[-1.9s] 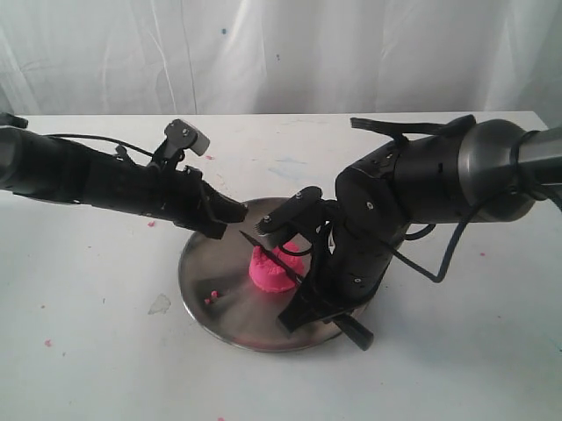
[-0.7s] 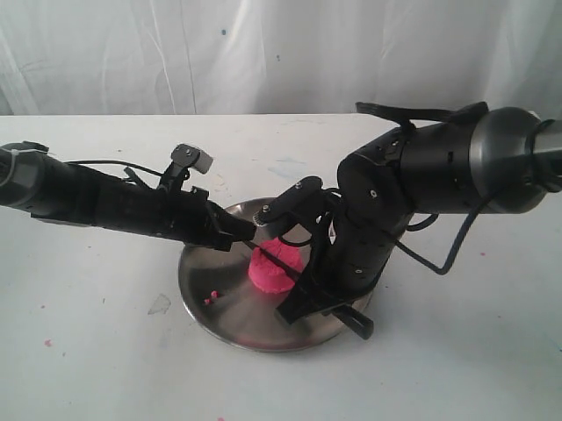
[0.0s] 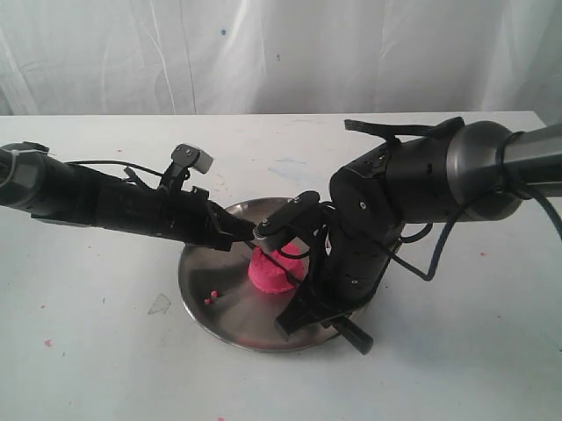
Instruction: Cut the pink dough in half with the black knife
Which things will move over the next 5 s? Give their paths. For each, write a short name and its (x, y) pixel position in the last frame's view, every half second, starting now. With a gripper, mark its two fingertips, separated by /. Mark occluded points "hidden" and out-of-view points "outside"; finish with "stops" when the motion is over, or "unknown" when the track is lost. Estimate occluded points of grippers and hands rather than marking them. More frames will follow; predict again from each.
black knife: (307, 293) (306, 290) (306, 291) (306, 292) (306, 295) (307, 298) (319, 305) (338, 317) (344, 319) (338, 311) (333, 293)
pink dough half: (270, 273) (267, 275) (267, 275) (267, 275) (267, 275) (267, 275) (267, 275) (267, 275) (267, 275) (267, 275) (256, 281)
robot's left gripper: (255, 236)/(257, 236) (253, 238)/(255, 239) (253, 242)/(255, 243) (253, 243)/(255, 244) (253, 244)/(255, 244) (249, 221)/(251, 222) (237, 163)/(239, 164) (218, 138)/(220, 140) (212, 146)/(214, 147) stops
robot's right gripper: (320, 320)/(332, 311) (319, 313)/(330, 304) (319, 313)/(330, 304) (319, 318)/(330, 309) (319, 321)/(330, 312) (320, 322)/(331, 313) (330, 329)/(341, 319) (352, 344)/(363, 333) (356, 345)/(367, 334) (351, 336)/(361, 325) (355, 355)/(365, 344)

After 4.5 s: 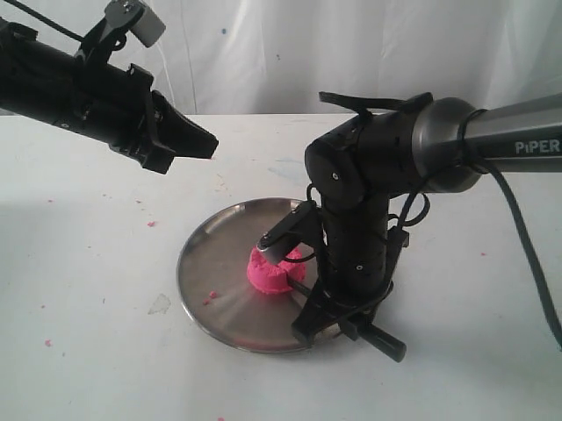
black knife: (338, 311) (333, 293) (327, 275) (350, 204) (374, 196) (361, 251) (333, 273) (323, 278) stops
pink dough half: (267, 275) (256, 281) (244, 287) (240, 289) stops
pink dough half: (284, 261) (288, 255) (292, 250) stops
robot's left gripper: (212, 147)/(214, 148) (212, 147)/(214, 149) (212, 148)/(213, 149) (223, 119)/(224, 120) (223, 120)/(225, 121) (222, 115)/(223, 116) stops
robot's right gripper: (351, 336)/(361, 325) (355, 355)/(365, 344) (373, 325)/(383, 313) (348, 208)/(363, 203) (360, 232)/(373, 240) (338, 276)/(351, 284) (321, 293)/(333, 301) (315, 295)/(327, 303) (327, 253)/(354, 269) (455, 113)/(455, 113) (552, 136)/(553, 136)

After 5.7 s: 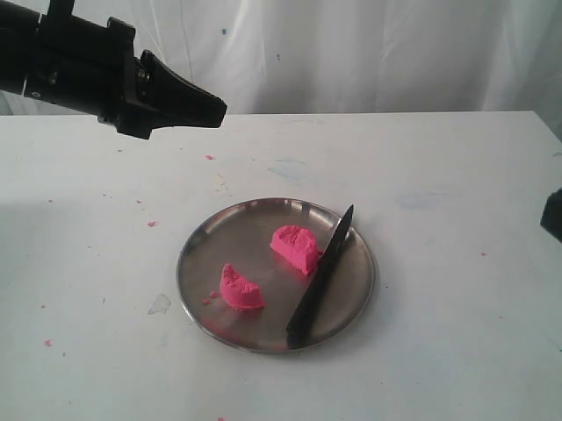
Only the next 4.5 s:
robot's left gripper: (221, 115)/(223, 116) (221, 115)/(223, 116) (221, 115)/(223, 116) (221, 115)/(223, 116) (247, 77)/(250, 80) (135, 149)/(139, 151) (12, 321)/(15, 323) outside outside outside
robot's right gripper: (546, 208)/(546, 208) outside outside stops

